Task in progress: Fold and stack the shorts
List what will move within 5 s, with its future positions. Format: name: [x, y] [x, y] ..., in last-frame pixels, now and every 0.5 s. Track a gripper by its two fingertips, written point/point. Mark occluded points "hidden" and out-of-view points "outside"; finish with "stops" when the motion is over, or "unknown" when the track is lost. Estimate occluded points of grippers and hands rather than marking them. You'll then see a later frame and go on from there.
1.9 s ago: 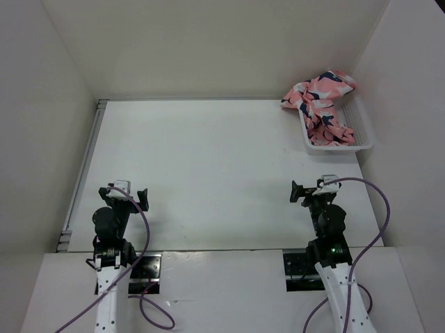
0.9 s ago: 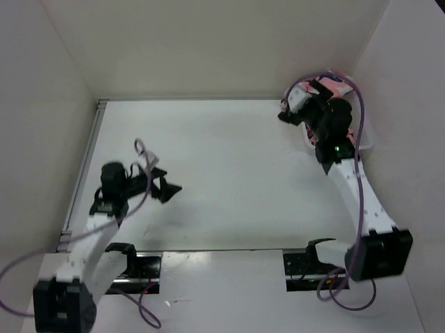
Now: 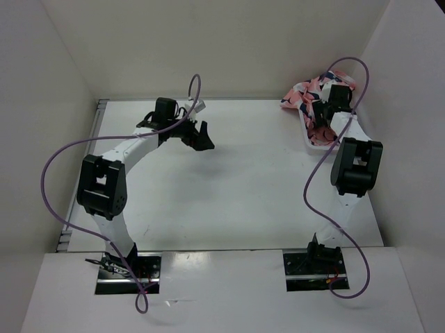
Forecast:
pink patterned shorts: [323, 107] [322, 108] [304, 83] [231, 77] [200, 155] [196, 158] [195, 158] [196, 157] [201, 143] [198, 142] [196, 142]
robot's left gripper: [202, 138]/[214, 146] [196, 141]/[209, 150] [163, 140]/[183, 150] [114, 129]/[140, 134] [120, 133]/[144, 137] [137, 173]/[158, 176] [135, 199]/[156, 201] [152, 195]/[152, 195] [169, 132]/[187, 140] [157, 142]/[161, 143] [155, 168]/[166, 168]
robot's right gripper: [324, 122]/[342, 117] [333, 124]/[333, 124] [333, 39]/[333, 39] [260, 5]/[260, 5] [223, 71]/[245, 64] [241, 144]/[259, 135] [240, 169]/[257, 163] [244, 161]/[244, 161] [231, 161]/[231, 161] [230, 161]/[230, 161] [228, 156]/[228, 156]

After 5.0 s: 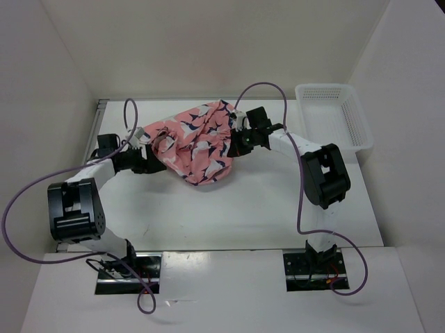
robot's left gripper: [155, 167]/[166, 167] [156, 156]/[164, 158] [157, 145]/[167, 148] [168, 133]/[178, 139] [169, 127]/[180, 133] [155, 128]/[166, 130] [158, 140]/[175, 143] [163, 140]/[181, 144] [172, 133]/[187, 137] [184, 137]/[184, 137] [165, 124]/[182, 129]
robot's right gripper: [228, 156]/[228, 156] [229, 157]/[229, 157] [231, 163]/[231, 163] [232, 165]/[232, 165] [232, 165]/[232, 165] [233, 166]/[233, 166] [235, 167]/[235, 167] stops

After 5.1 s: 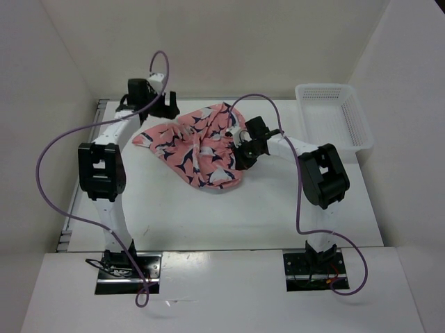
pink patterned shorts: [199, 146] [199, 147] [199, 147] [199, 147] [199, 147] [199, 147] [199, 147] [194, 120] [190, 94] [205, 130] [203, 107]
robot's left gripper: [161, 108]/[179, 112] [175, 116]/[186, 117] [183, 119]/[196, 121] [185, 127]/[197, 128] [191, 133]/[194, 133] [193, 126]/[200, 127] [197, 129]/[205, 130] [201, 128]/[201, 128] [92, 47]/[92, 47] [126, 156]/[126, 156] [121, 131]/[121, 131]
robot's right gripper: [237, 169]/[237, 169] [238, 171]/[238, 171] [238, 172]/[238, 172] [238, 172]/[238, 172] [238, 172]/[238, 172] [239, 172]/[239, 172] [239, 172]/[239, 172] [239, 169]/[239, 169] [249, 78]/[249, 78] [264, 171]/[264, 171] [253, 131]/[253, 131]

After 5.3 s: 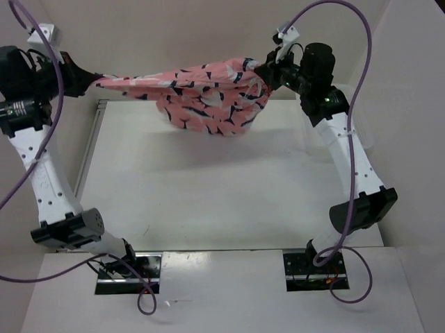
pink patterned shorts: [202, 94] [201, 123] [204, 164] [218, 159] [222, 159] [222, 159] [222, 159] [219, 159] [206, 155] stops
robot's left gripper: [94, 75]/[94, 75] [114, 138]/[114, 138] [142, 123]/[142, 123] [179, 101]/[179, 101] [194, 101]/[195, 102] [181, 100]/[198, 105] [158, 140]/[176, 142] [166, 156]/[166, 156] [148, 170]/[152, 170] [145, 171]/[152, 171] [143, 171]/[151, 171]
robot's right gripper: [256, 69]/[256, 69] [262, 166]/[262, 166] [261, 183]/[261, 183] [279, 176]/[279, 176] [280, 177]/[281, 182] [297, 167]/[303, 176] [285, 175]/[297, 184] [277, 182]/[284, 183] [262, 146]/[268, 146] [260, 158]/[276, 161] [259, 164]/[264, 166]

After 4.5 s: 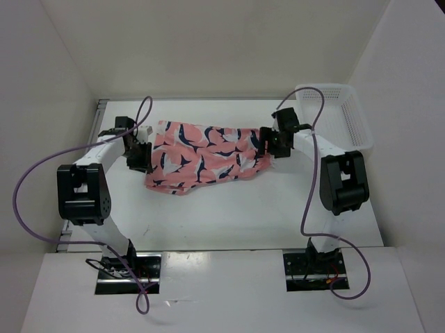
pink patterned shorts: [205, 155] [205, 155] [207, 156] [213, 155] [227, 149] [236, 147] [229, 152] [225, 152] [225, 152] [223, 151] [221, 150]
robot's left gripper: [146, 171]/[152, 171] [144, 171]/[151, 171] [143, 152]/[152, 152] [215, 146]/[223, 150] [209, 142]/[219, 146] [187, 152]/[197, 155] [200, 151]/[204, 152] [178, 141]/[187, 142] [197, 137]/[212, 141] [202, 143]/[204, 143] [202, 133]/[205, 133]
robot's right gripper: [258, 155]/[275, 157] [257, 163]/[267, 167] [265, 162]/[265, 162] [275, 149]/[275, 149] [285, 137]/[285, 137] [261, 117]/[261, 117] [221, 145]/[221, 144] [193, 159]/[202, 145] [219, 171]/[227, 156] [233, 167]/[238, 156] [239, 161]/[246, 147]

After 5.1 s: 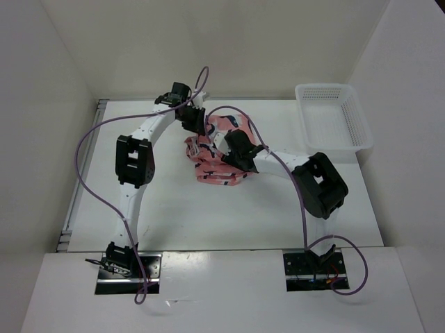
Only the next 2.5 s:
robot's left gripper: [202, 134]/[205, 134] [200, 136]/[202, 136] [193, 140]/[207, 143] [170, 126]/[187, 131] [107, 158]/[128, 153] [105, 155]/[126, 151]
robot's right gripper: [242, 161]/[248, 149] [249, 164]/[249, 164] [246, 180]/[253, 161] [272, 131]/[292, 120] [320, 147]/[345, 145] [325, 171]/[352, 171]

